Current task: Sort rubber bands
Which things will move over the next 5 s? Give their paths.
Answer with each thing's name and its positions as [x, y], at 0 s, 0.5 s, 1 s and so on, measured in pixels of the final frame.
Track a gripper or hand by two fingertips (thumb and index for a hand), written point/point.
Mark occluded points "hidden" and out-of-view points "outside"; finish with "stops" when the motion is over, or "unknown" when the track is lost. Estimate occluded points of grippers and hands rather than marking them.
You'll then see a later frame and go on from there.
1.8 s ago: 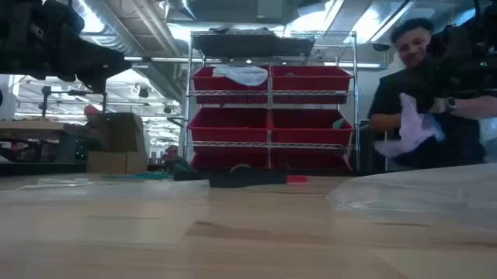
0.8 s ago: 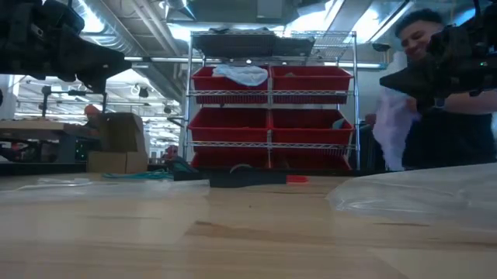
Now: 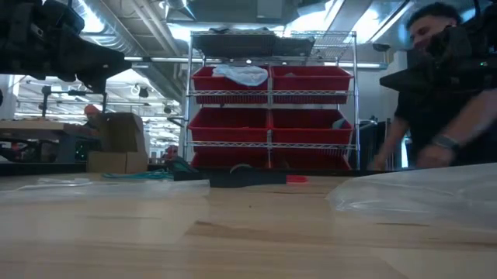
lavender cloth: hidden hidden [344, 133] [328, 112] hidden hidden hidden [283, 126] stops
hand on the left: [381, 167]/[371, 171] [364, 142]/[358, 147] [354, 126]/[349, 132] outside outside outside outside [289, 126]/[279, 128] outside outside outside
hand on the right: [420, 160]/[417, 168] [377, 117]/[373, 123] [345, 97]/[341, 102] [335, 108]/[331, 113] outside outside outside [381, 135]/[378, 143] [415, 152]/[417, 158] [454, 168]/[462, 172] [474, 159]/[479, 162]
robot's left gripper: [130, 67]/[124, 61] [131, 67]/[124, 61] [130, 67]/[124, 61] [131, 66]/[125, 57] [130, 70]/[125, 59] [87, 124]/[85, 115] [71, 150]/[68, 142] [76, 144]/[73, 135] [89, 140]/[87, 132] stops
robot's right gripper: [380, 84]/[380, 84] [380, 84]/[380, 84] [380, 84]/[380, 84] [380, 84]/[380, 84] [381, 83]/[381, 83] [379, 80]/[379, 80] [379, 79]/[379, 79] [379, 78]/[379, 78] [346, 82]/[346, 82] [244, 86]/[244, 86] [163, 145]/[170, 147]

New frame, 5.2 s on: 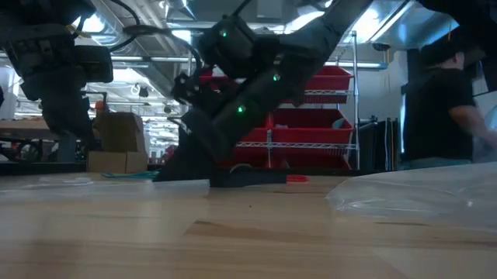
clear plastic zip bag: [105, 188] [125, 186] [167, 153] [201, 122] [192, 101] [188, 97] [182, 92] [176, 87] [188, 80] [194, 86] [193, 94]
turquoise cloth: hidden hidden hidden hidden [470, 105] [460, 113] [479, 113] [479, 120] [460, 122] [438, 84] [435, 114]
hand on the left: outside outside [474, 130]/[478, 133] [476, 129]/[481, 132] outside outside [474, 102]/[481, 105] [460, 114]/[464, 119] [427, 127]/[425, 135] [396, 111]/[391, 120] [402, 104]/[394, 112]
hand on the right: [493, 145]/[495, 149] outside outside outside outside outside [491, 109]/[495, 113] [486, 113]/[492, 119] [484, 107]/[488, 113] [471, 99]/[467, 105] [454, 92]/[450, 97]
robot's left gripper: [91, 138]/[89, 129] [97, 133]/[95, 123] [121, 113]/[120, 102] [137, 72]/[136, 60] [135, 72]/[132, 62] [143, 63]/[140, 53] [142, 59]/[141, 56] [135, 64]/[135, 64] [141, 56]/[141, 56] [146, 67]/[146, 67] [146, 70]/[146, 70]
robot's right gripper: [156, 185]/[164, 182] [177, 201]/[178, 199] [195, 130]/[195, 130] [225, 76]/[225, 76] [219, 63]/[219, 63] [216, 60]/[216, 60] [211, 55]/[211, 55] [197, 20]/[201, 22] [178, 2]/[186, 12] [151, 20]/[160, 29] [149, 41]/[157, 48]

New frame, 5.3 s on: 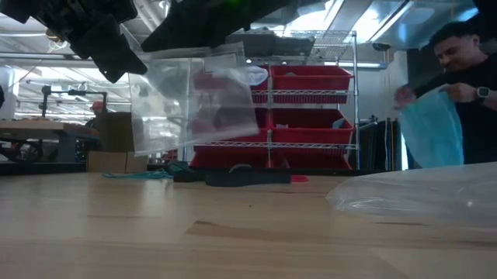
clear plastic zip bag: [192, 98] [186, 104] [178, 118] [176, 126] [181, 124] [183, 122] [181, 123] [171, 126] [159, 126] [162, 124] [168, 121]
turquoise cloth: [433, 130] [430, 138] [416, 132] [417, 134] [419, 134] [420, 141] [419, 144] [418, 127] [390, 123] [352, 123] [335, 126]
hand on the left: [405, 101]/[396, 108] [419, 111]/[413, 115] [416, 104]/[410, 107] [412, 106]/[405, 105] [399, 111]/[391, 115] [392, 123]/[384, 130] [401, 118]/[394, 125] [402, 99]/[397, 105] [375, 117]/[370, 123] [351, 125]/[346, 130] [335, 124]/[331, 128]
hand on the right: [445, 88]/[441, 92] [443, 104]/[440, 109] [440, 101]/[435, 105] [445, 122]/[438, 127] [433, 103]/[427, 108] [425, 106]/[421, 112] [419, 112]/[415, 120] [411, 99]/[405, 106] [390, 112]/[385, 120] [364, 104]/[361, 114] outside
robot's left gripper: [145, 71]/[145, 71] [145, 71]/[145, 71] [145, 70]/[145, 70] [144, 71]/[144, 71] [154, 69]/[148, 57] [154, 67]/[151, 62] [156, 70]/[156, 70] [147, 72]/[147, 72] [139, 71]/[139, 71] [140, 68]/[140, 68] [143, 64]/[143, 64]
robot's right gripper: [144, 46]/[152, 53] [150, 55]/[152, 56] [159, 66]/[160, 67] [165, 72]/[166, 73] [164, 68]/[165, 68] [163, 67]/[164, 67] [165, 69]/[165, 69] [182, 87]/[182, 88] [207, 97]/[208, 98] [208, 98]/[209, 99] [194, 41]/[197, 45]

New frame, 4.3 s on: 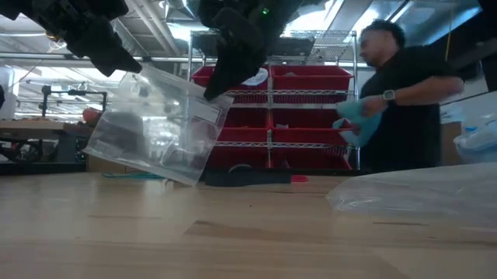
clear plastic zip bag: [159, 126] [165, 122] [171, 118] [176, 115] [176, 115] [176, 115] [177, 115] [177, 115] [172, 117] [162, 114] [144, 115]
turquoise cloth: [359, 122] [342, 124] [325, 127] [312, 129] hidden hidden hidden [328, 126] stops
hand on the left: [357, 126]/[353, 131] [341, 124]/[337, 129] [326, 123]/[322, 127] [313, 122]/[309, 126] outside outside outside [338, 126]/[331, 130] [350, 155]/[342, 159] outside outside
hand on the right: [364, 104]/[361, 114] outside outside outside outside [395, 146]/[397, 154] outside outside outside [485, 122]/[480, 128] outside
robot's left gripper: [140, 68]/[140, 68] [140, 68]/[140, 68] [149, 61]/[149, 61] [150, 61]/[150, 61] [150, 61]/[150, 61] [150, 61]/[150, 61] [150, 61]/[150, 61] [150, 61]/[150, 61] [150, 61]/[150, 61] [148, 62]/[148, 62] [151, 31]/[148, 22]
robot's right gripper: [208, 98]/[209, 98] [211, 77]/[213, 78] [178, 52]/[181, 56] [180, 51]/[188, 61] [183, 55]/[190, 63] [182, 56]/[189, 64] [182, 66]/[188, 74] [173, 58]/[180, 70] [160, 68]/[169, 79] [156, 76]/[162, 80] [164, 86]/[164, 86]

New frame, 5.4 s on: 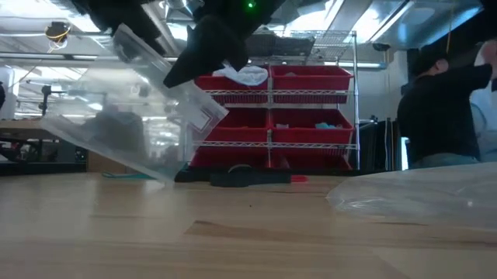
clear plastic zip bag: [137, 109] [141, 116] [145, 124] [144, 117] [144, 109] [143, 109] [143, 109] [142, 111] [140, 113] [139, 116] [140, 122]
white cloth: [485, 89] [458, 84] [431, 79] [403, 103] [376, 128] [394, 145] [413, 161] [405, 164] [396, 167] [375, 161] [373, 161]
hand on the left: outside outside outside outside [368, 93]/[363, 99] [368, 131]/[361, 136] [368, 168]/[360, 172] [374, 165]/[366, 170] [380, 162]/[373, 168] [357, 150]/[348, 157] [367, 149]/[360, 155]
hand on the right: [485, 50]/[489, 43] outside outside outside [370, 103]/[369, 114] [398, 124]/[395, 133] [425, 145]/[421, 151] [425, 154]/[422, 159] [426, 162]/[422, 167] [400, 156]/[401, 165] [387, 152]/[390, 165]
robot's left gripper: [165, 54]/[161, 38] [177, 82]/[173, 69] [170, 93]/[167, 86] [156, 101]/[156, 101] [166, 78]/[166, 78] [167, 69]/[164, 55] [166, 90]/[163, 73] [172, 72]/[170, 54] [173, 82]/[169, 65] [164, 94]/[161, 83] [154, 104]/[154, 104]

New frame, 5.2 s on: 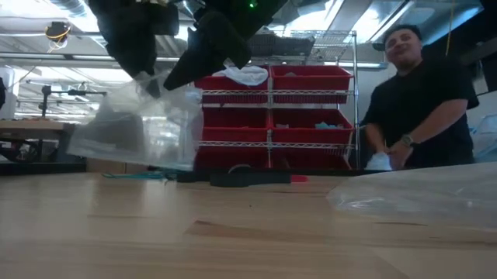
clear plastic zip bag: [141, 126] [150, 121] [145, 123] [139, 128] [141, 132] [144, 137] [146, 139] [148, 139] [148, 139] [153, 137] [159, 134]
white cloth: [379, 164] [412, 134] [457, 105] [448, 109] [439, 118] [431, 126] [429, 130] [437, 124] [432, 122] [443, 112] [454, 102]
hand on the left: [385, 153]/[381, 157] [414, 110]/[412, 111] [454, 71]/[460, 67] [440, 84]/[444, 82] [429, 105]/[432, 106] [419, 125]/[419, 130] [415, 132]/[414, 140] [422, 118]/[422, 126] [414, 121]/[412, 129] [424, 111]/[426, 117] [435, 102]/[440, 105]
hand on the right: [390, 153]/[392, 167] [407, 108]/[404, 117] [422, 103]/[415, 111] [432, 116]/[427, 125] [427, 118]/[421, 126] [422, 120]/[415, 127] [424, 122]/[417, 129] [436, 122]/[430, 132] [450, 120]/[444, 130] [447, 112]/[441, 122] [444, 104]/[437, 114]
robot's left gripper: [160, 97]/[160, 97] [168, 89]/[168, 89] [165, 88]/[165, 88] [140, 114]/[140, 114] [149, 103]/[149, 103] [146, 108]/[146, 108] [143, 110]/[143, 110] [144, 110]/[144, 110] [144, 110]/[144, 110] [145, 110]/[145, 110] [158, 99]/[158, 99]
robot's right gripper: [166, 84]/[166, 84] [167, 87]/[167, 87] [162, 93]/[162, 93] [139, 135]/[139, 135] [141, 146]/[141, 146] [142, 138]/[147, 136] [175, 90]/[181, 90] [245, 131]/[245, 131] [262, 159]/[260, 159] [215, 93]/[213, 102] [171, 82]/[175, 77]

